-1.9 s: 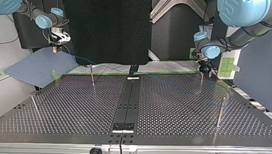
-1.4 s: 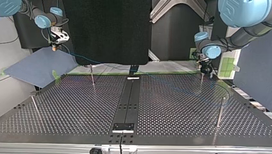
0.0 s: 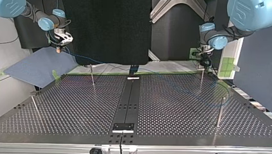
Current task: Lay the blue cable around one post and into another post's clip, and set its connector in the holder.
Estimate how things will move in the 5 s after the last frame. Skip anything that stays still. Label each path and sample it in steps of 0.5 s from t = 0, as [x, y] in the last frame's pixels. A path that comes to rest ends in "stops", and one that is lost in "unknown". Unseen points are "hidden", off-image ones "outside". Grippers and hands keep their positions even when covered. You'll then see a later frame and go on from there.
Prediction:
blue cable: [163, 77] [164, 77] [164, 77] [165, 77] [165, 77] [166, 77] [167, 77] [168, 77] stops
robot's left gripper: [206, 70] [212, 72] [213, 75] [206, 76] [207, 69] [206, 71] [214, 79] [219, 81] [216, 74] [239, 82] [267, 89]
robot's right gripper: [61, 50] [62, 50] [62, 50] [62, 50] [63, 51] [63, 51] [64, 51] [66, 51] [66, 52] [66, 53] [68, 53]

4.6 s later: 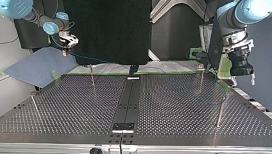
blue cable: [169, 76] [166, 72] [147, 53] [140, 42] [139, 42] [139, 43] [140, 45] [139, 48] [140, 52] [141, 55] [137, 55]
robot's left gripper: [244, 84] [271, 90] [259, 92] [233, 82] [212, 69] [192, 49] [183, 45] [177, 43] [168, 51] [156, 55] [150, 56]
robot's right gripper: [67, 53] [68, 53] [68, 53] [69, 54] [71, 55] [77, 58] [88, 65] [89, 75] [94, 85] [100, 85] [92, 86]

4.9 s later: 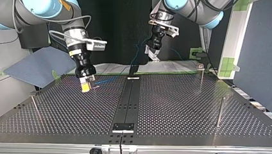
blue cable: [137, 54] [140, 59] [141, 58] [143, 57] [146, 61] [150, 68] [168, 71] [181, 72] [187, 74] [193, 88] [199, 101]
robot's left gripper: [150, 55] [144, 57] [142, 59] [141, 62] [144, 66] [161, 78] [192, 77] [211, 78] [225, 79] [231, 94] [251, 112]
robot's right gripper: [90, 87] [98, 84] [104, 82] [111, 79] [113, 76] [110, 72] [101, 73] [102, 75] [101, 76] [106, 78] [107, 85]

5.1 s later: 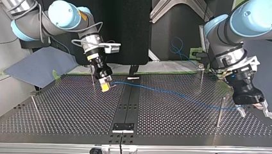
blue cable: [200, 103] [207, 106] [212, 109] [211, 109] [209, 110] [206, 110] [197, 113] [186, 112] [178, 107] [171, 101] [167, 94]
robot's left gripper: [255, 114] outside outside [266, 122] [255, 120] [240, 116] [233, 112] [226, 110] [223, 108] [222, 108] [220, 108]
robot's right gripper: [108, 86] [113, 95] [125, 102] [131, 100] [130, 100] [125, 100] [113, 97] [92, 95] [75, 89] [67, 76] [64, 59]

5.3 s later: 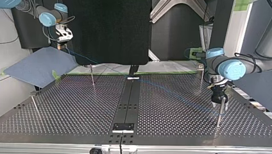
blue cable: [164, 89] [157, 86] [156, 85] [156, 85] [159, 84] [164, 83] [168, 84] [170, 87] stops
robot's left gripper: [220, 108] [221, 108] [220, 108] [219, 108] [220, 107] [221, 106] [220, 106] [217, 100] [208, 94] [215, 94] [215, 87]
robot's right gripper: [62, 47] [52, 37] [43, 38] [46, 40] [54, 39] [64, 41] [73, 51] [66, 58] [65, 60] stops

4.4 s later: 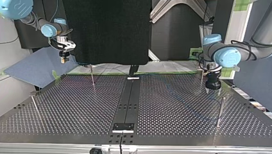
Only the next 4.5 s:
robot's left gripper: [214, 93] [215, 89] [223, 89] [249, 98] outside [257, 104] [239, 95] [235, 84] [238, 72] [240, 64]

